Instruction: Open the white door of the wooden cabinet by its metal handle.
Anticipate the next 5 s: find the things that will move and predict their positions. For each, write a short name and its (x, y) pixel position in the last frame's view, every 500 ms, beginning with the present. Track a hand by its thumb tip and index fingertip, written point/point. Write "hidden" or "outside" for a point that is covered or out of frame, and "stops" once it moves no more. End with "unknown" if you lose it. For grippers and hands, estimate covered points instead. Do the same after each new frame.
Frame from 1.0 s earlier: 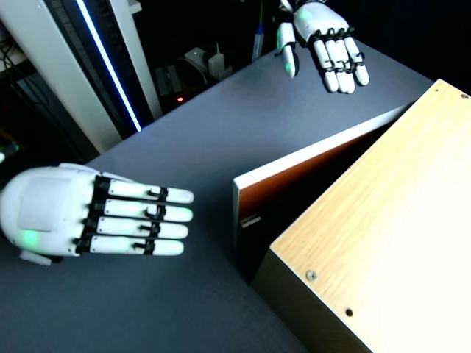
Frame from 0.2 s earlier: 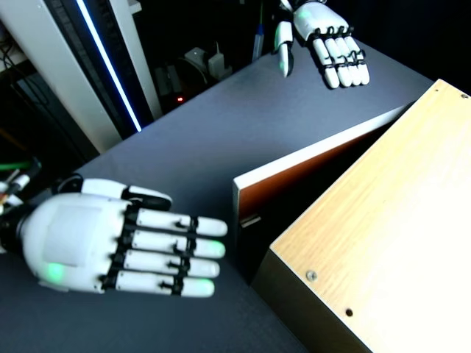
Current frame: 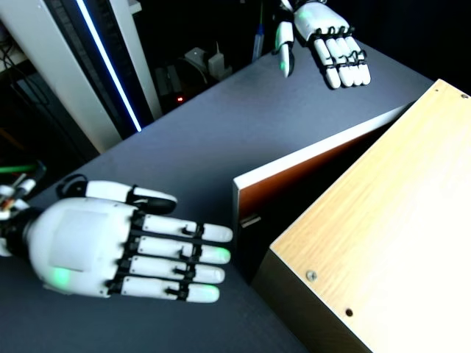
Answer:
white cabinet door with brown inner face: (313, 185) (313, 185) (310, 178) (305, 164) (304, 154) (303, 144) (305, 134) (310, 123) (317, 115) (324, 109) (328, 107)
left robot hand: (177, 204)/(233, 235) (188, 200)/(245, 233) (190, 185)/(247, 212) (189, 165)/(247, 180) (186, 152)/(243, 159) (183, 139)/(239, 138) (190, 126)/(243, 122) (198, 112)/(249, 105) (211, 92)/(259, 84) (222, 73)/(266, 63) (228, 63)/(271, 51)
right robot hand: (286, 77)/(336, 88) (286, 77)/(333, 89) (287, 77)/(334, 88) (287, 80)/(330, 92) (291, 79)/(332, 87) (294, 78)/(335, 82) (301, 75)/(340, 79) (296, 72)/(340, 78) (298, 73)/(341, 78) stops

